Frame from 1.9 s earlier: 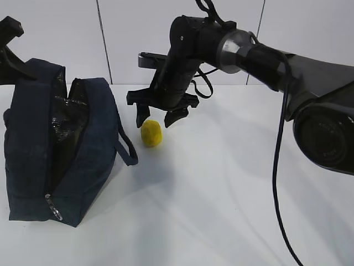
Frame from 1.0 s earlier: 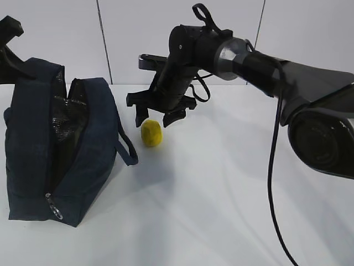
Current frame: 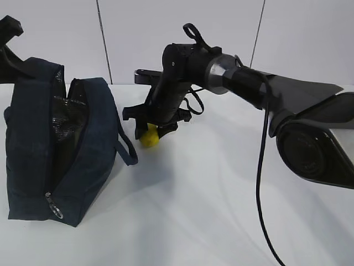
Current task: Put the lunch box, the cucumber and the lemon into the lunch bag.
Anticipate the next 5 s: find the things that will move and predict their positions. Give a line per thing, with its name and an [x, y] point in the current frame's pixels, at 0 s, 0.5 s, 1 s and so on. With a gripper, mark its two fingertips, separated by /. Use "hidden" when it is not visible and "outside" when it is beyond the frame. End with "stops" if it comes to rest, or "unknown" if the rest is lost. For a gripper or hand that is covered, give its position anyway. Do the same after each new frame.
yellow lemon: [149, 135] [149, 93] [137, 34] [119, 36] [104, 48] [94, 74] [81, 101] [71, 108] [67, 129] [61, 155] [56, 171]
robot's right gripper: [138, 134]/[155, 134] [140, 113]/[158, 112] [126, 36]/[146, 40] [88, 16]/[112, 26] [113, 56]/[137, 60] [94, 58]/[123, 61] [65, 113]/[95, 111] [50, 110]/[79, 110] [43, 104]/[79, 102] [46, 111]/[84, 107] [83, 62]/[117, 62]

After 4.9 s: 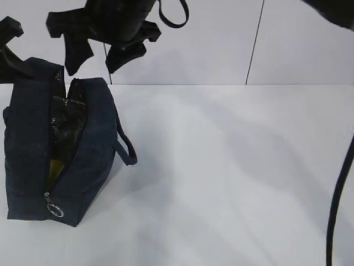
navy zippered lunch bag: [61, 143] [61, 143] [61, 143] [58, 142] [88, 132] [117, 129] [142, 137] [157, 140] [165, 137] [171, 135] [172, 136]
robot's left gripper: [31, 75]/[32, 74] [31, 75]/[32, 74] [31, 75]/[32, 74] [31, 75]/[32, 74] [54, 81]/[56, 80] [84, 79]/[85, 78] [116, 83]/[117, 82] [128, 84]/[129, 83] [141, 78]/[142, 78] [142, 80]/[143, 79] [136, 79]/[147, 71]
robot's right gripper: [70, 69]/[105, 67] [107, 46]/[135, 54] [99, 83]/[122, 90] [97, 98]/[99, 99] [108, 80]/[109, 80] [135, 79]/[137, 79] [165, 84]/[166, 84] [184, 85]/[185, 85] [191, 84]/[192, 84] [190, 86]/[191, 86] [182, 85]/[201, 82]

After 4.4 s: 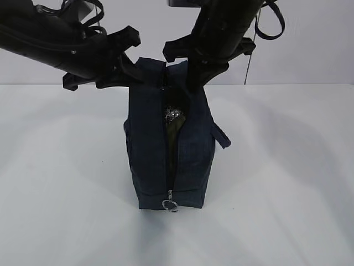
robot's left gripper: [142, 80]/[143, 79] [138, 78]/[145, 73] [131, 81]/[153, 67] [106, 56]/[132, 46] [71, 65]/[96, 62] [32, 84]/[55, 84] [13, 114]/[35, 119] [16, 104]/[39, 107] [17, 87]/[40, 88] [22, 75]/[46, 75] [22, 56]/[46, 55]
robot's right gripper: [190, 87]/[191, 87] [185, 84]/[199, 82] [182, 78]/[206, 74] [196, 30]/[223, 27] [231, 78]/[255, 71] [262, 185]/[275, 156] outside/[282, 244] [241, 250]/[256, 222] [217, 203]/[237, 188] [187, 195]/[212, 180] [177, 217]/[201, 199]

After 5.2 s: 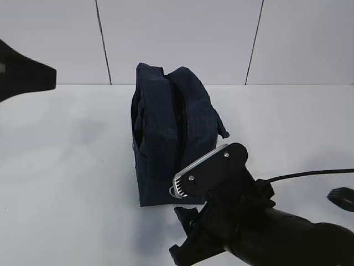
robot's right gripper: [179, 217]/[203, 199] [176, 214]/[198, 195] [169, 209]/[191, 192] [175, 203]/[196, 187] [168, 203]/[188, 187] [166, 202]/[183, 188] [163, 208]/[180, 195] [160, 208]/[178, 193] [157, 203]/[176, 189] [159, 202]/[178, 189] [167, 197]/[180, 190]

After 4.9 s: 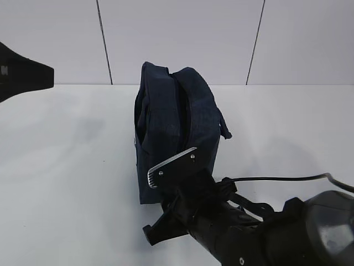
navy zippered lunch bag: [178, 135] [178, 133] [178, 131] [178, 130] [177, 131] [178, 132] [178, 133] [181, 133] [176, 135] [178, 134] [167, 128]
robot's left gripper: [25, 77]/[48, 77] [25, 77]/[48, 77] [25, 77]/[48, 77] [25, 77]/[48, 77] [26, 78]/[48, 78] [26, 79]/[48, 79] [27, 79]/[49, 79] [27, 78]/[49, 77] [28, 80]/[50, 82] [37, 91]/[59, 95] [37, 91]/[59, 95]
robot's right gripper: [166, 198]/[180, 189] [181, 184]/[182, 183] [178, 192]/[179, 191] [177, 201]/[178, 200] [178, 198]/[179, 197] [168, 173]/[169, 172] [158, 157]/[159, 155] [162, 157]/[163, 156] [147, 167]/[148, 166] [154, 160]/[155, 158] [150, 118]/[150, 117]

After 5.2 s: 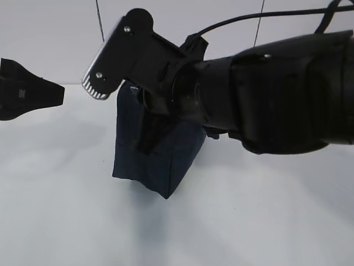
navy zippered lunch bag: [162, 125] [154, 130] [147, 144] [145, 149] [143, 154] [142, 159] [153, 160] [154, 169] [154, 172] stops
robot's left gripper: [38, 91]/[59, 95] [38, 95]/[60, 100] [44, 98]/[65, 104] [47, 99]/[67, 104] [47, 100]/[68, 106] [48, 101]/[68, 107] [54, 105]/[73, 111] [74, 127]/[85, 144] [88, 149]/[99, 168] [103, 156]/[113, 174] [113, 162]/[124, 178]
robot's right gripper: [141, 94]/[142, 93] [132, 80]/[133, 79] [116, 112]/[117, 111] [109, 124]/[110, 123] [110, 140]/[111, 139] [118, 160]/[119, 159] [152, 143]/[153, 143] [151, 157]/[152, 156] [151, 158]/[152, 157] [145, 146]/[145, 146] [141, 147]/[142, 146]

